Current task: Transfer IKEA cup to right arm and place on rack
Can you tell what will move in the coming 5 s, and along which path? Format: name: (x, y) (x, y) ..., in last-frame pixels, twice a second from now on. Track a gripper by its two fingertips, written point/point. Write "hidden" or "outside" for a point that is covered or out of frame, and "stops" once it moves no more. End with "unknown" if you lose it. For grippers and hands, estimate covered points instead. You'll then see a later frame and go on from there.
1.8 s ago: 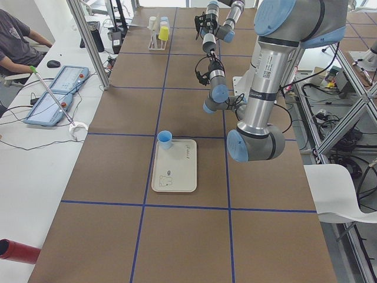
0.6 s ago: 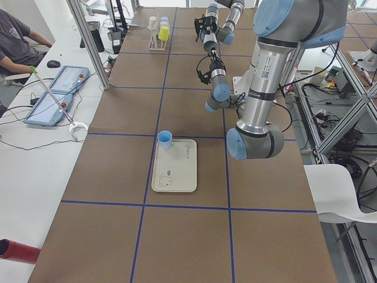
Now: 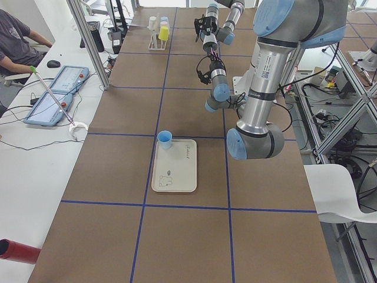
grey cup: (210, 42) (207, 40) (200, 38) (188, 37) (175, 33) (162, 28) (154, 22) (146, 15) (142, 12) (144, 13) (145, 15)
robot's left gripper: (215, 53)/(211, 46) (217, 57)/(210, 46) (214, 57)/(207, 46) (205, 59)/(201, 46) (186, 62)/(185, 47) (169, 73)/(169, 57) (155, 84)/(157, 68) (143, 96)/(146, 80) (139, 107)/(144, 91) stops
robot's right gripper: (208, 36)/(209, 46) (207, 34)/(209, 44) (199, 31)/(200, 41) (186, 29)/(186, 38) (171, 30)/(172, 36) (158, 22)/(160, 25) (150, 13)/(152, 12) (146, 9)/(147, 6) (141, 10)/(142, 6) (143, 12)/(144, 9) (144, 15)/(145, 12)

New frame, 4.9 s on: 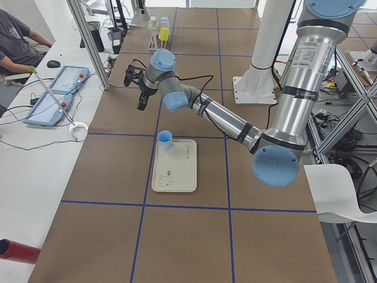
grey cup: (145, 15) (146, 17) (148, 19) (149, 21) (151, 22) (152, 23) (152, 23) (152, 24) stops
robot's left gripper: (139, 108)/(144, 92) (139, 108)/(144, 92) (139, 109)/(144, 93) (139, 109)/(144, 93) (139, 109)/(144, 93) (140, 108)/(144, 92) (140, 108)/(144, 92) (140, 109)/(144, 93) (140, 109)/(144, 93) (140, 116)/(146, 101) (146, 132)/(151, 117)
robot's right gripper: (144, 15)/(145, 11) (146, 18)/(147, 14) (147, 19)/(148, 16) (149, 21)/(150, 18) (150, 22)/(152, 19) (151, 23)/(152, 19) (151, 23)/(152, 19) (150, 22)/(152, 17) (149, 20)/(151, 15) (143, 12)/(146, 8) (143, 4)/(146, 0)

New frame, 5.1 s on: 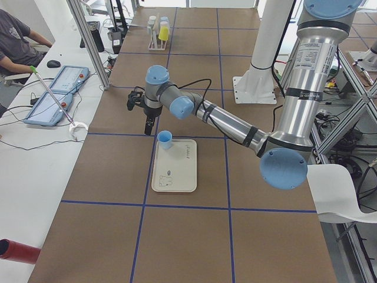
light blue cup: (165, 140) (165, 140) (165, 140) (165, 140) (165, 140) (165, 140) (163, 137) (161, 135) (135, 128) (136, 113) (142, 96)
robot's left gripper: (148, 134)/(152, 119) (157, 140)/(159, 126) (159, 144)/(161, 131) (162, 146)/(164, 133) (163, 150)/(164, 137) (165, 150)/(166, 140) (167, 142)/(168, 142) (154, 143)/(154, 142) (136, 134)/(136, 133) (133, 118)/(133, 117) (141, 104)/(141, 104)
robot's right gripper: (144, 3)/outside (152, 6)/(155, 3) (156, 9)/(160, 7) (157, 10)/(160, 8) (157, 11)/(160, 8) (157, 12)/(161, 10) (157, 12)/(161, 10) (157, 12)/(161, 10) (157, 12)/(160, 9) (160, 14)/(163, 11) (165, 23)/(167, 21)

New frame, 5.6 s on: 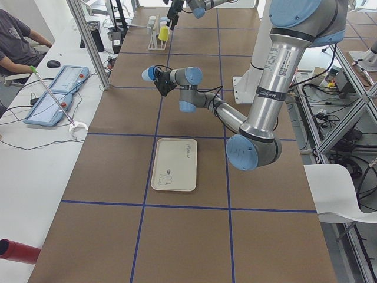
light blue cup: (150, 74) (166, 64) (181, 54) (194, 45) (197, 44) (199, 42) (201, 41) stops
robot's left gripper: (154, 82)/(154, 81) (167, 66)/(167, 66) (184, 55)/(184, 55) (197, 52)/(197, 51) (201, 48)/(201, 48) (201, 49)/(201, 49) (202, 48)/(202, 47) stops
robot's right gripper: (168, 27)/(171, 30) (172, 27)/(175, 35) (182, 27)/(184, 37) (194, 29)/(196, 41) (200, 28)/(201, 42) (199, 27)/(199, 42) (199, 30)/(199, 44) stops

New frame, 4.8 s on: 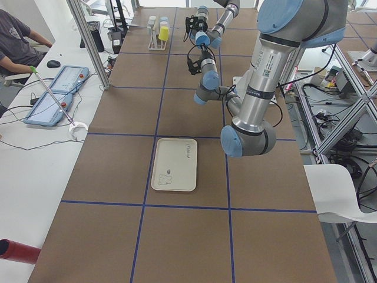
light blue cup: (202, 39) (202, 39) (202, 39) (201, 40) (201, 40) (201, 40) (201, 40) (200, 38) (198, 37) (196, 36) (187, 32)
robot's left gripper: (204, 46)/(204, 45) (203, 46)/(203, 45) (203, 46)/(203, 46) (203, 46)/(203, 46) (203, 46)/(203, 46) (204, 46)/(203, 46) (204, 47)/(203, 45) (205, 52)/(202, 41) (205, 54)/(202, 40) (205, 54)/(202, 41) (199, 56)/(198, 42)
robot's right gripper: (200, 31)/(201, 45) (201, 30)/(201, 45) (201, 31)/(201, 45) (200, 31)/(201, 45) (200, 31)/(200, 45) (200, 31)/(200, 45) (199, 33)/(200, 44) (199, 33)/(199, 44) (197, 31)/(198, 41) (194, 29)/(194, 39) (187, 29)/(187, 39)

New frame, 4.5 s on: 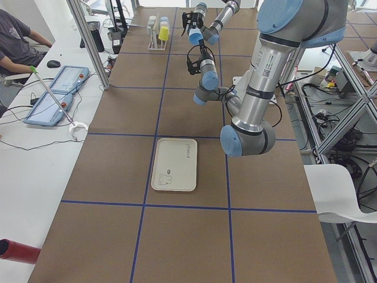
light blue cup: (196, 36) (186, 32) (177, 28) (168, 24) (162, 14) (158, 5) (158, 5) (157, 5) (162, 6) (161, 7) (153, 7)
robot's left gripper: (205, 54)/(202, 41) (199, 56)/(198, 42) (183, 63)/(185, 48) (166, 76)/(170, 60) (148, 89)/(152, 74) (139, 108)/(144, 94) (137, 118)/(142, 104) (137, 123)/(143, 109) (137, 133)/(144, 119) (134, 144)/(141, 132) (133, 152)/(142, 139)
robot's right gripper: (194, 29)/(194, 39) (187, 29)/(187, 39) (177, 27)/(176, 35) (167, 17)/(167, 22) (161, 4)/(161, 8) outside/(157, 2) outside/(155, 1) (158, 3)/(158, 2) (164, 4)/(164, 2) (164, 5)/(164, 2) (153, 4)/(154, 0)

